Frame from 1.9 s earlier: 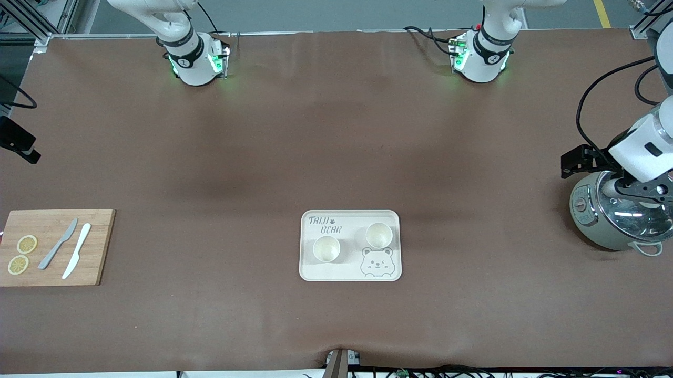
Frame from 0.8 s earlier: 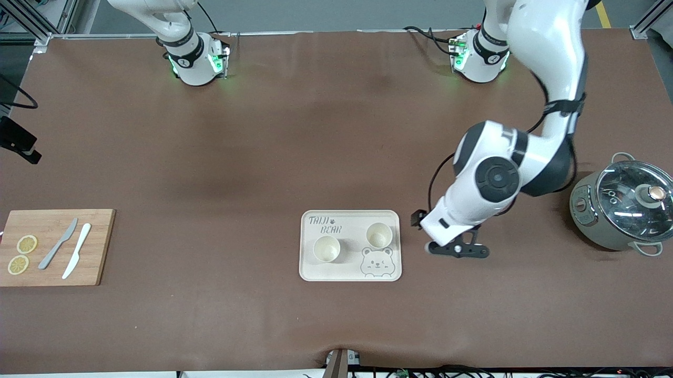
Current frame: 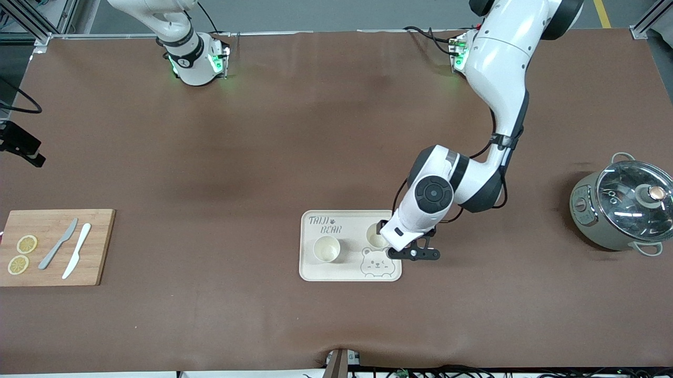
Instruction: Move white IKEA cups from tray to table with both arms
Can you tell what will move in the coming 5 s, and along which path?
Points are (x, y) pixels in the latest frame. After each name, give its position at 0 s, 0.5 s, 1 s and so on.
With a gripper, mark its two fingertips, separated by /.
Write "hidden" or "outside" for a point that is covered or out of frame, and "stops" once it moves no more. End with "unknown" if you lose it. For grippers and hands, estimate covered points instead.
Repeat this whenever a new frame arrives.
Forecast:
white cup: (380, 235) (380, 235) (380, 235) (380, 235) hidden hidden (484, 215) (483, 214) (483, 213) (487, 215) (491, 216)
robot's left gripper: (385, 234)/(416, 235) (379, 237)/(408, 238) (377, 237)/(406, 238) (386, 238)/(396, 238) (394, 242)/(395, 242) (437, 244)/(439, 244) (483, 223)/(484, 223) (502, 219)/(504, 219) (491, 218)/(492, 218) (493, 220)/(495, 221) (499, 221)/(500, 222)
robot's right gripper: outside/(41, 164) (6, 163)/(53, 164) (125, 182)/(164, 188) (206, 216)/(241, 224) (258, 229)/(291, 235) (276, 233)/(307, 238) (288, 238)/(318, 242) (292, 242)/(321, 245) (295, 246)/(324, 249) (300, 247)/(328, 249) (301, 247)/(329, 249)

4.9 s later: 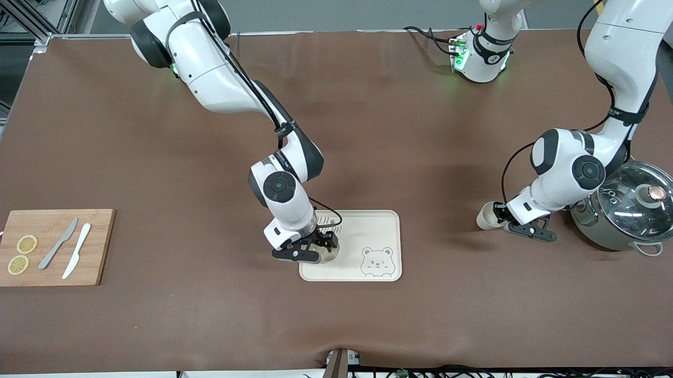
white cup: (327, 249) (327, 249) (326, 248) (326, 248) (305, 241) (238, 228) (152, 215) (131, 218) (153, 229) (170, 236) (177, 239)
robot's left gripper: (499, 221)/(500, 221) (499, 222)/(500, 222) (498, 223)/(502, 224) (504, 219)/(531, 226) (515, 228)/(550, 233) (533, 244)/(569, 246) (552, 243)/(589, 241) (532, 238)/(569, 239) (539, 219)/(576, 223) (522, 198)/(564, 203) (532, 194)/(575, 200)
robot's right gripper: (301, 247)/(329, 249) (306, 249)/(327, 250) (313, 250)/(321, 251) (317, 250)/(318, 250) (304, 243)/(305, 243) (214, 224)/(215, 224) (124, 211)/(126, 211) (116, 224)/(117, 224) (146, 234)/(147, 233) (166, 242)/(167, 242) (169, 243)/(170, 243)

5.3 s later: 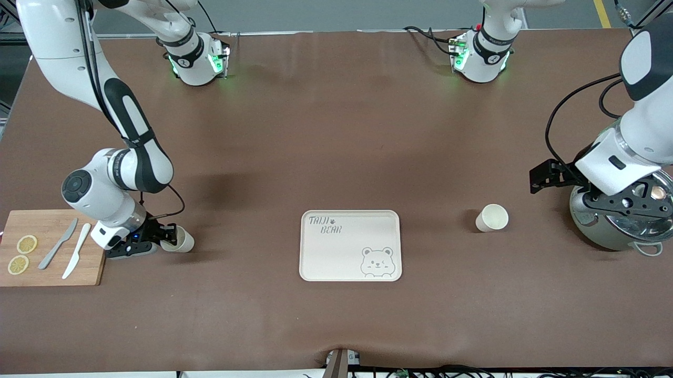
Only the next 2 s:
robot's left gripper: (533, 190)/(576, 196) (537, 186)/(581, 192) (540, 168)/(584, 175) stops
robot's right gripper: (164, 244)/(174, 243) (139, 246)/(167, 241) (80, 226)/(114, 218) (20, 170)/(65, 166) (15, 171)/(60, 168)

